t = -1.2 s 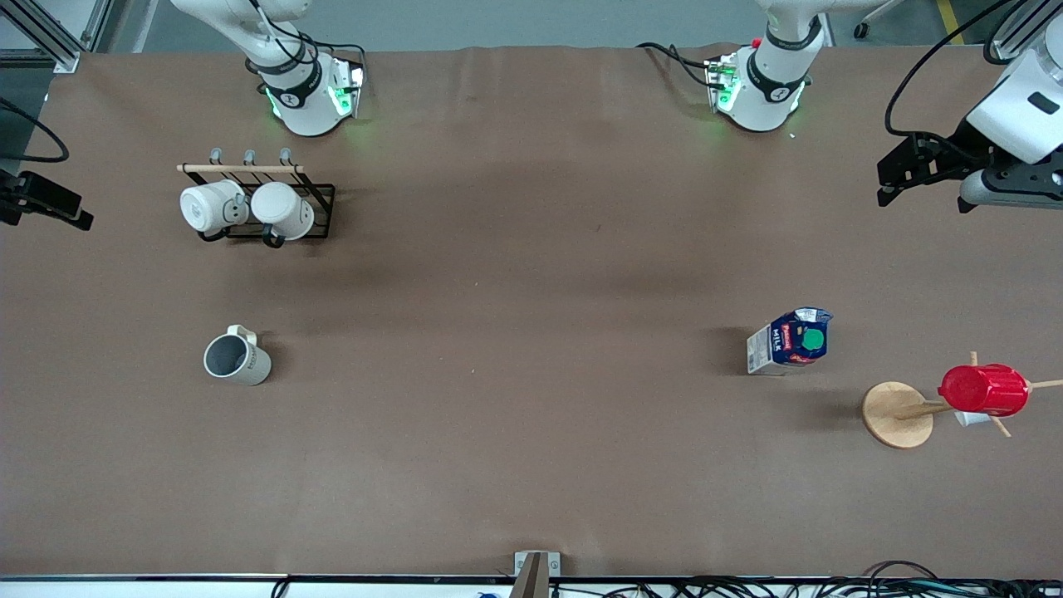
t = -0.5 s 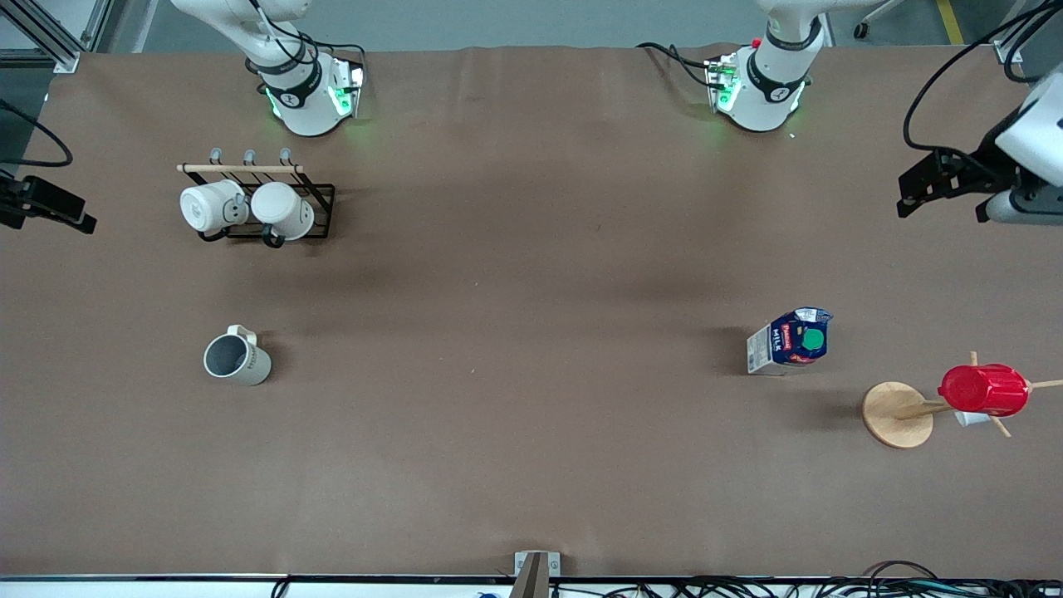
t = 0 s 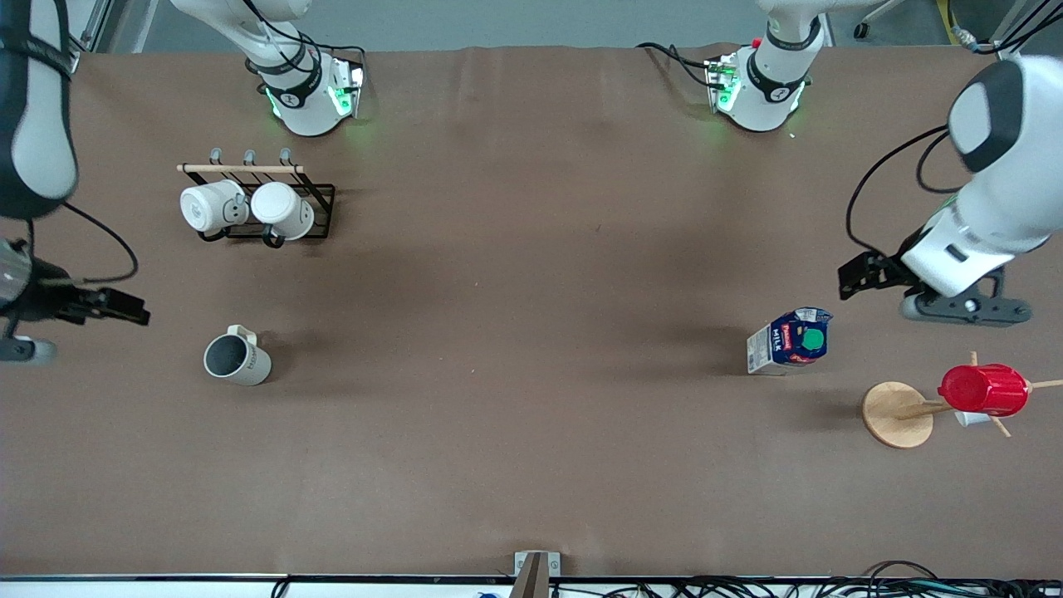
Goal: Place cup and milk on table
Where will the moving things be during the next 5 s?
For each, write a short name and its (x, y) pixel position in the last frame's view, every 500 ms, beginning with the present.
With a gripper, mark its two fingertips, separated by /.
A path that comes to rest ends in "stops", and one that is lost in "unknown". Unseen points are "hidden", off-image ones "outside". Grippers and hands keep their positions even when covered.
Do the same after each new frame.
grey mug: (236, 355) (236, 355) (236, 355) (236, 355) (237, 355) (241, 352) (304, 346) (381, 340) (474, 340) (512, 333) (528, 327)
blue and white milk carton: (789, 342) (789, 342) (789, 342) (789, 342) (787, 341) (790, 341) (771, 340) (740, 338) (659, 333) (605, 326) (576, 322)
robot's left gripper: (843, 296)/(903, 301) (808, 327)/(860, 329) (786, 338)/(834, 338) (786, 340)/(822, 340) (791, 338)/(813, 338) (793, 334)/(813, 335) (789, 330)/(807, 330) (744, 330)/(763, 330) (655, 325)/(674, 324) (599, 319)/(617, 317) (582, 318)/(600, 316)
robot's right gripper: (88, 320)/(146, 321) (149, 360)/(201, 353) (177, 360)/(225, 351) (186, 362)/(233, 354) (202, 361)/(231, 356) (217, 359)/(219, 359) (245, 350)/(247, 350) (361, 337)/(363, 337) (460, 335)/(462, 336) (505, 323)/(507, 323) (506, 321)/(517, 324)

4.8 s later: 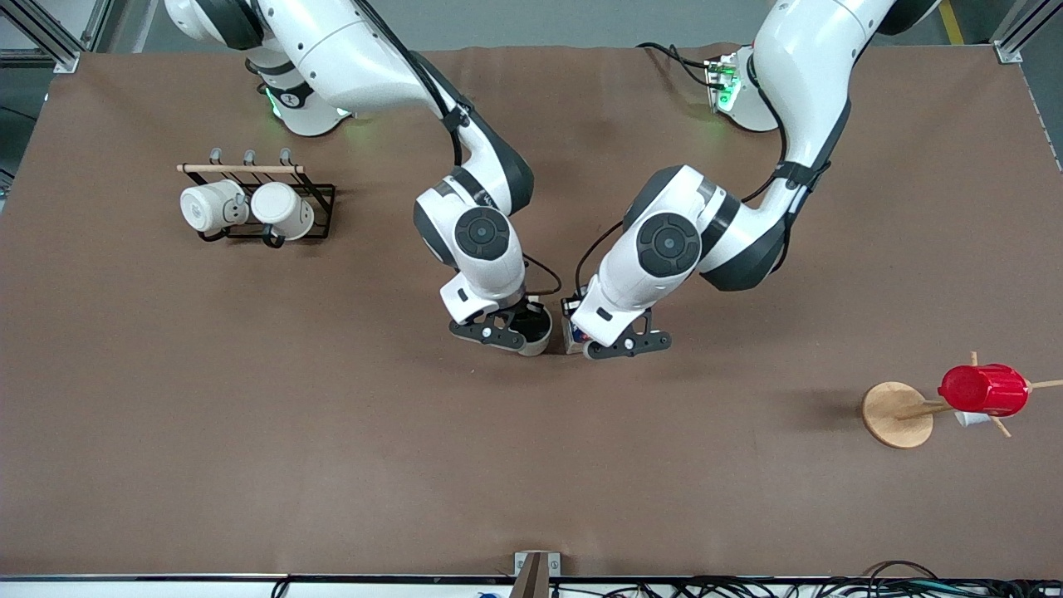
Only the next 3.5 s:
robot's left gripper: (581, 316)/(599, 314) (581, 318)/(599, 316) (566, 319)/(587, 317) (562, 329)/(613, 324) (687, 322)/(747, 310) (808, 282)/(878, 272) (868, 227)/(940, 224) (881, 206)/(954, 203)
robot's right gripper: (509, 319)/(514, 320) (499, 322)/(521, 327) (421, 318)/(467, 329) (228, 310)/(284, 319) (96, 267)/(161, 275) (32, 245)/(100, 252) stops

